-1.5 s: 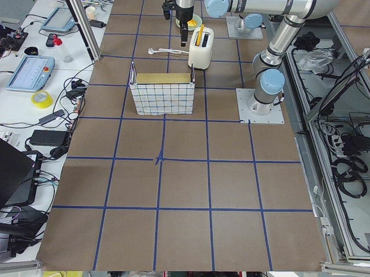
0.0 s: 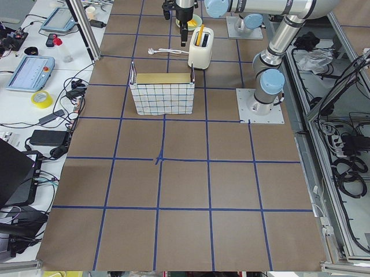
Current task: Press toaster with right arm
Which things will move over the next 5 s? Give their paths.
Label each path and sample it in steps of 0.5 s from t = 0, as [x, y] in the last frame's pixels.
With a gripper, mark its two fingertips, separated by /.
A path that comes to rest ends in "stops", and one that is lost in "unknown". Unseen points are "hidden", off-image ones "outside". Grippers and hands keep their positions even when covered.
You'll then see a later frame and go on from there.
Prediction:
right gripper: [197, 8]/[197, 8] [200, 16]/[201, 16] [203, 22]/[204, 21] [205, 22]/[206, 22] [207, 23]/[208, 22] [207, 25]/[208, 25] [206, 27]/[207, 27] [205, 29]/[207, 29] [204, 30]/[206, 30] stops

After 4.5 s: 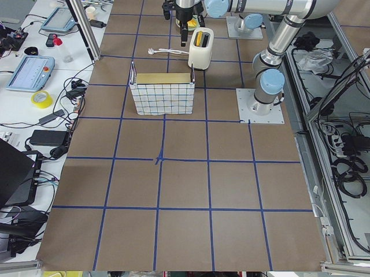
right gripper: [203, 31]/[205, 31] [203, 31]/[204, 31] [201, 29]/[202, 28] [199, 24]/[200, 23] outside outside outside outside outside outside outside

